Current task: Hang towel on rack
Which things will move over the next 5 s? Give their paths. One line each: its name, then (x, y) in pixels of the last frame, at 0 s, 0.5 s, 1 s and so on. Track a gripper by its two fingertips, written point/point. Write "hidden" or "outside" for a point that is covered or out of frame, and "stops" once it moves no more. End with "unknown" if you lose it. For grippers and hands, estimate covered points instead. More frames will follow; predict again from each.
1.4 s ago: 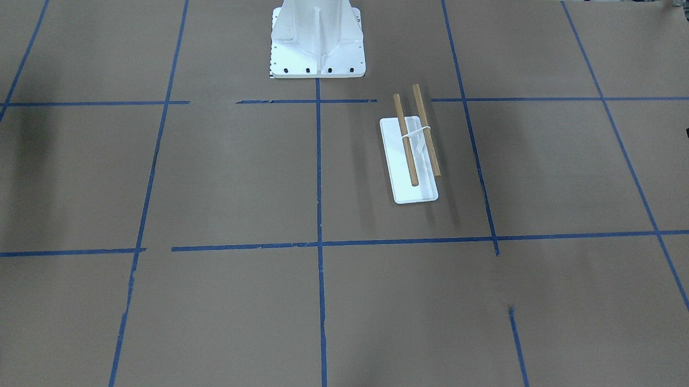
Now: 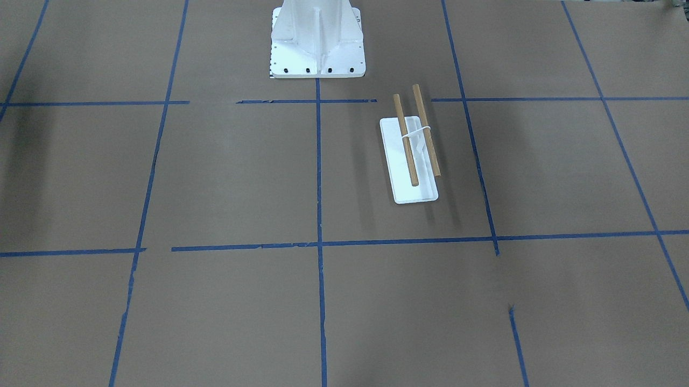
purple towel: hidden hidden hidden hidden hidden hidden hidden hidden hidden (125, 192) (208, 178)
robot's right gripper: outside outside outside outside outside outside outside outside outside (98, 157)/(97, 157) (198, 130)/(197, 130)

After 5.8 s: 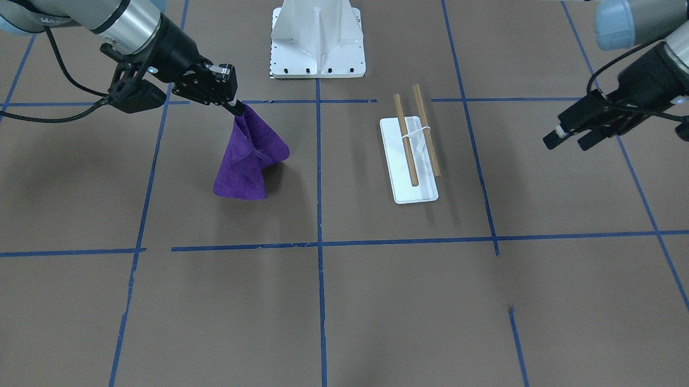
purple towel: (249, 157) (270, 150) (287, 144) (290, 142) (293, 141) (295, 140) (297, 140) (322, 147) (346, 154) (378, 156) (422, 145)
robot's left gripper: (576, 146)/(544, 144) (449, 114)/(419, 114) (365, 103)/(334, 106) (335, 107)/(305, 113) (323, 106)/(295, 113) (312, 109)/(287, 116) (298, 111)/(292, 112) (309, 105)/(308, 105) (364, 110)/(364, 110) (437, 125)/(437, 125) (509, 130)/(508, 130)
robot's right gripper: (242, 112)/(242, 112) (267, 100)/(267, 100) (285, 91)/(285, 91) (290, 87)/(290, 87) (292, 83)/(292, 83) (294, 82)/(294, 82) (294, 82)/(294, 82) (287, 82)/(286, 83) (280, 80)/(252, 87) (269, 87)/(234, 95) (241, 109)/(206, 113)

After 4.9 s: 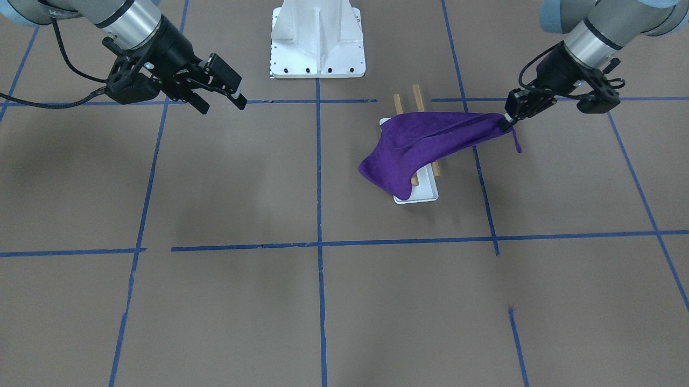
robot's left gripper: (500, 129)/(499, 129) (530, 134)/(529, 134) (557, 140)/(532, 138) (637, 156)/(601, 147) outside outside outside outside outside outside outside/(683, 129)
robot's right gripper: (244, 107)/(209, 111) (230, 117)/(196, 120) (188, 134)/(154, 135) (85, 152)/(44, 153) outside outside outside outside outside outside outside

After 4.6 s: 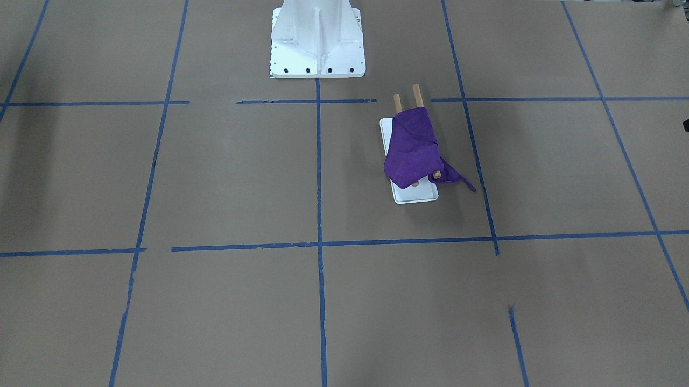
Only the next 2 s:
robot's left gripper: outside/(686, 128) outside/(683, 130) outside/(688, 135) outside outside

